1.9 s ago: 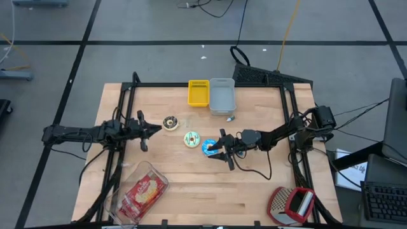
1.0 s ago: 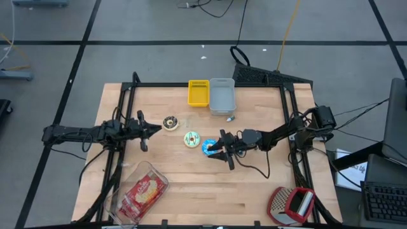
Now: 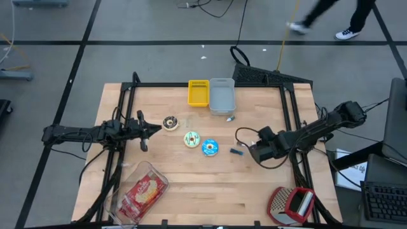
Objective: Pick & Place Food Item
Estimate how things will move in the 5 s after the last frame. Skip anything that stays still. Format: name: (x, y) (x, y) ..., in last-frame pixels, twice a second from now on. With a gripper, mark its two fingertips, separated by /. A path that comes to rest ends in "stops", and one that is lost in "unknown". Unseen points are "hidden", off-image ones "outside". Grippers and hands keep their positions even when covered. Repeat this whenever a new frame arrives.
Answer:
small silver and black USB drive: hidden hidden hidden hidden hidden hidden (249, 137) (240, 138) (231, 136) (225, 136) (221, 133)
robot's right gripper: (261, 140)/(266, 138) (261, 139)/(266, 137) (262, 139)/(267, 136) (260, 139)/(265, 136) (260, 139)/(263, 137) (260, 139)/(263, 137) (254, 139)/(256, 138) (241, 140)/(243, 138) (232, 140)/(234, 137) (225, 140)/(226, 137) (221, 137)/(222, 134)

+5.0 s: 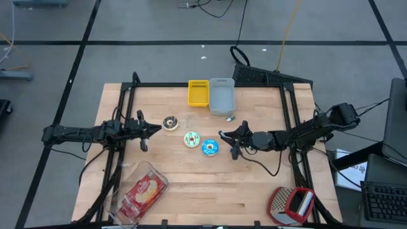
small silver and black USB drive: (221, 133) (218, 128) (221, 106) (223, 105) (226, 104) (228, 102) (226, 104) (225, 106) stops
robot's right gripper: (221, 137)/(222, 134) (218, 132)/(219, 130) (220, 110)/(222, 108) (220, 98)/(222, 96) (226, 100)/(228, 98) (227, 101)/(229, 99) (226, 101)/(229, 98) (226, 101)/(230, 98) (226, 103)/(229, 99) (243, 132)/(245, 127) (253, 145)/(256, 141)

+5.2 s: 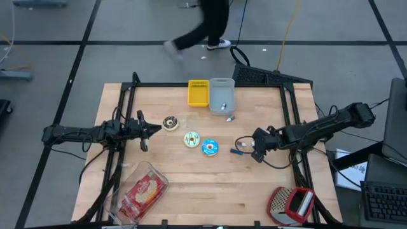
black USB drive with white tip: (254, 146) (254, 146) (254, 146) (253, 147) (251, 147) (244, 147) (239, 145) (236, 143) (232, 137) (228, 124) (226, 109)
robot's right gripper: (253, 147)/(256, 143) (252, 149)/(255, 145) (251, 150)/(253, 145) (252, 149)/(253, 146) (248, 149)/(249, 147) (242, 149)/(242, 146) (235, 147)/(235, 144) (234, 146)/(234, 142) (228, 138)/(229, 135) (221, 128)/(221, 125) (219, 108)/(220, 106)

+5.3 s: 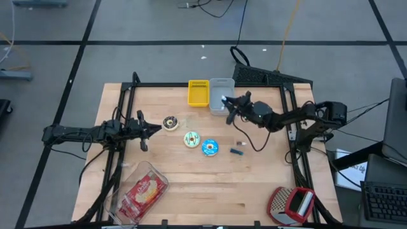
robot's right gripper: (222, 100)/(224, 98) (224, 100)/(226, 98) (220, 101)/(222, 100) (221, 101)/(223, 99) (221, 102)/(224, 99) (218, 103)/(221, 100) (218, 140)/(218, 131) (236, 150)/(237, 142) (243, 157)/(243, 150) (239, 156)/(240, 151) (239, 154)/(239, 150)

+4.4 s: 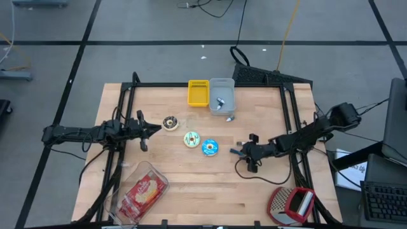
dark blue USB drive: (237, 151) (236, 152) (232, 151) (226, 148) (226, 131) (227, 114) (229, 101) (227, 97) (225, 100) stops
robot's right gripper: (240, 157)/(241, 151) (239, 154)/(239, 149) (237, 153)/(237, 150) (228, 151)/(228, 148) (224, 137)/(225, 134) (226, 118)/(228, 116) (228, 104)/(229, 103) (227, 99)/(229, 97) (225, 103)/(226, 102) stops

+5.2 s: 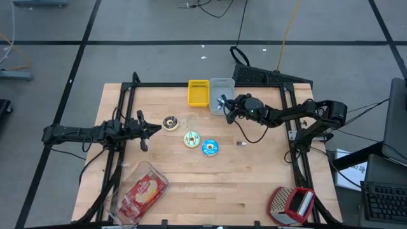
robot's right gripper: (225, 104)/(227, 102) (225, 104)/(227, 102) (224, 104)/(228, 101) (220, 107)/(224, 102) (213, 133)/(213, 126) (227, 152)/(228, 144) (236, 173)/(236, 161) (240, 186)/(239, 176) stops

